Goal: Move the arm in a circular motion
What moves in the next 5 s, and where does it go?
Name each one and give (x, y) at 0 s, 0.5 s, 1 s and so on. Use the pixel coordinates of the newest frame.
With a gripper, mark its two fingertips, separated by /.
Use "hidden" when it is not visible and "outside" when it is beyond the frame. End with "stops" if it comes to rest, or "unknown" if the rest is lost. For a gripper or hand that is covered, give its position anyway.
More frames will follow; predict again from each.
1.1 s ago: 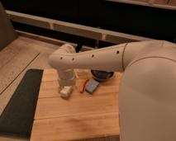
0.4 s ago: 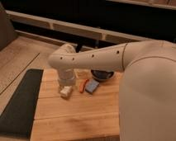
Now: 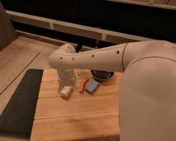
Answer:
robot's right gripper: (61, 93)/(78, 91) (61, 93)/(78, 91) (61, 93)/(78, 91) (62, 86)/(79, 84) (73, 72)/(89, 71) (75, 72)/(90, 71) (94, 63)/(109, 63) (84, 57)/(98, 56) (63, 71)/(76, 66) (58, 76)/(72, 70) (73, 75)/(89, 74)

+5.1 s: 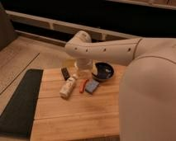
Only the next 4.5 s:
robot's right gripper: (79, 74)/(95, 74) (95, 64)/(110, 65) (85, 59)/(99, 58) (69, 67)/(83, 64) (72, 74)/(86, 71) (87, 72)/(101, 70) (93, 59)/(107, 60) (74, 60)/(87, 57) (54, 69)/(67, 63) (56, 76)/(69, 69)

